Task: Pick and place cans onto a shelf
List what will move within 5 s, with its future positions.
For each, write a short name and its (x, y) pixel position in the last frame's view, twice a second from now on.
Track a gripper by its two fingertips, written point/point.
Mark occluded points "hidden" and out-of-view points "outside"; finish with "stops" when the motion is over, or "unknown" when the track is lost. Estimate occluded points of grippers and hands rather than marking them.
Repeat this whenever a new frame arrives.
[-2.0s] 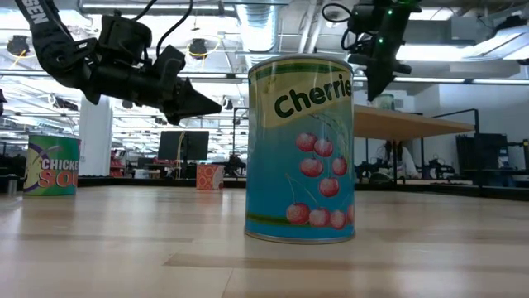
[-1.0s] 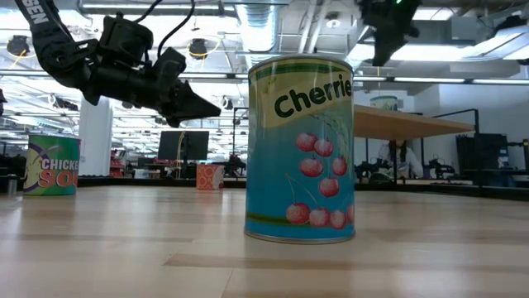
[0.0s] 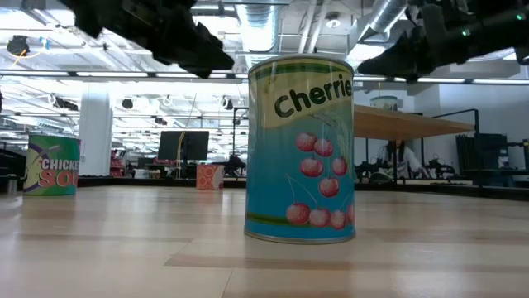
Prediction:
green and pink chicken soup can: (51, 165) (51, 165) (51, 165) (55, 165) (121, 128) (241, 48) (308, 36) hidden hidden hidden hidden
robot's left gripper: (230, 61)/(230, 61) (151, 119)/(151, 119) (77, 130)/(75, 132) (61, 144)/(59, 149) (120, 118)/(120, 118) (235, 18)/(235, 18) (303, 32)/(303, 32) (305, 58)/(305, 58) (307, 57)/(307, 57) (308, 51)/(308, 50) (288, 17)/(288, 17)
robot's right gripper: (360, 68)/(360, 68) (367, 59)/(367, 59) (369, 57)/(369, 57) (370, 62)/(370, 62) (370, 61)/(370, 62) (371, 58)/(371, 58) (388, 36)/(388, 36) (391, 34)/(390, 35) (390, 33)/(390, 34) (391, 33)/(390, 34) (384, 39)/(384, 39)

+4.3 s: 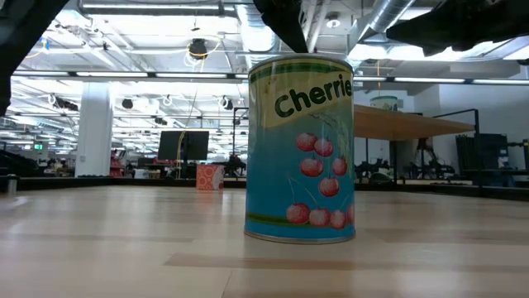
green and pink chicken soup can: hidden hidden hidden hidden hidden hidden (350, 56) (397, 72) (416, 92) (417, 99) (417, 103)
robot's left gripper: (307, 57)/(307, 56) (299, 14)/(298, 14) (258, 15)/(258, 15) (216, 44)/(216, 44) (215, 54)/(215, 54) (210, 64)/(210, 64) (209, 67)/(209, 67) stops
robot's right gripper: (390, 33)/(390, 33) (390, 34)/(390, 34) (363, 41)/(363, 41) (333, 38)/(333, 40) (320, 57)/(318, 59) (317, 68)/(316, 68) (334, 34)/(334, 34) (393, 48)/(393, 48) (406, 76)/(406, 76) (403, 85)/(404, 85) (403, 93)/(403, 92)

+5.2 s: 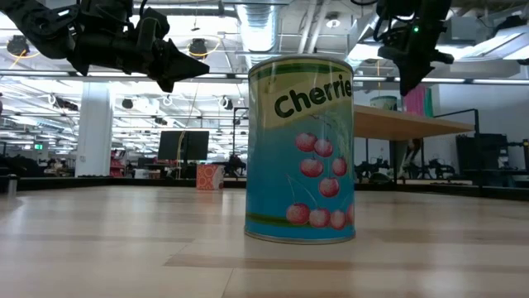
robot's left gripper: (209, 69)/(209, 69) (209, 69)/(209, 69) (209, 69)/(209, 69) (209, 69)/(209, 69) (208, 74)/(208, 74) (207, 78)/(207, 78) (163, 96)/(163, 96) (12, 76)/(6, 72) outside outside outside
robot's right gripper: (402, 93)/(403, 92) (400, 93)/(403, 93) (402, 89)/(405, 89) (401, 89)/(406, 89) (392, 50)/(394, 50) (361, 48)/(362, 49) (359, 60)/(359, 61) (362, 71)/(362, 71) (362, 78)/(362, 79) stops

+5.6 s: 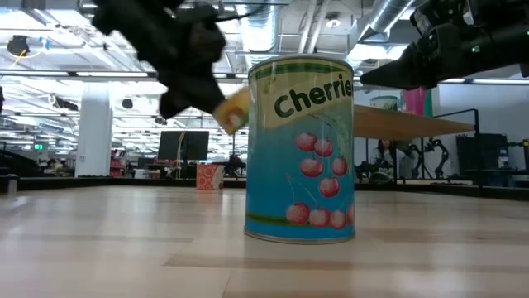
short yellow can: (237, 110) hidden hidden hidden hidden hidden hidden hidden hidden (356, 130) (383, 92)
robot's left gripper: (227, 114)/(227, 114) (279, 142)/(279, 142) (277, 170)/(278, 170) (278, 151)/(282, 147) (250, 95)/(250, 95) (218, 83)/(218, 83) (219, 88)/(219, 88) stops
robot's right gripper: (362, 79)/(362, 79) (362, 79)/(362, 79) (362, 79)/(362, 79) (362, 78)/(362, 79) (362, 79)/(362, 79) (353, 52)/(352, 52) (327, 101)/(323, 106) (316, 177)/(309, 174) (304, 188)/(302, 186) (333, 146)/(332, 147) (382, 56)/(382, 57)

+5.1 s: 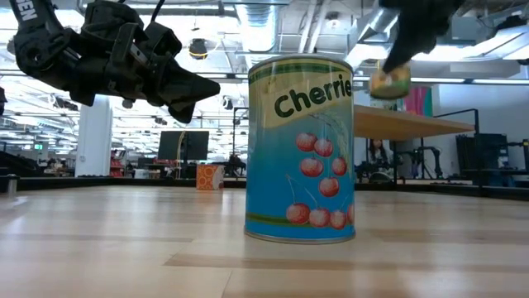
short yellow can: (390, 83) (389, 94) (387, 105) (386, 113) stops
orange patterned can: (210, 177) (210, 177) (210, 177) (210, 177) (210, 177) (210, 177) (210, 177) (210, 177) (210, 177) (210, 177) (205, 166)
robot's left gripper: (218, 88)/(218, 88) (217, 89)/(217, 89) (217, 92)/(217, 92) (217, 92)/(217, 92) (217, 92)/(217, 92) (220, 135)/(220, 135) (212, 145)/(213, 147) (208, 147)/(209, 151) (207, 147)/(208, 151) (211, 165)/(211, 172) (210, 169)/(210, 170)
robot's right gripper: (385, 69)/(385, 69) (384, 105)/(385, 105) (375, 108)/(376, 108) (374, 108)/(377, 109) (370, 69)/(373, 70) (353, 70)/(353, 70) (354, 65)/(354, 66) stops

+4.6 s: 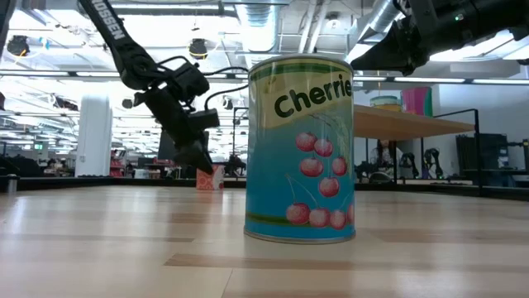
orange patterned can: (210, 177) (204, 163) (217, 60) (271, 26) (331, 38) (346, 74) (351, 91) (350, 96) (347, 100) stops
robot's left gripper: (213, 168)/(212, 174) (209, 158)/(209, 158) (218, 51)/(218, 51) (273, 8)/(273, 8) (338, 18)/(338, 18) (358, 68)/(358, 68) (359, 77)/(359, 77) (360, 82)/(361, 82) (359, 82)/(363, 81) (361, 32)/(364, 32) (391, 11)/(391, 11)
robot's right gripper: (353, 65)/(353, 65) (355, 65)/(355, 66) (384, 76)/(384, 76) (420, 61)/(420, 61) (425, 55)/(425, 55) (436, 46)/(436, 46) (440, 39)/(440, 39) stops

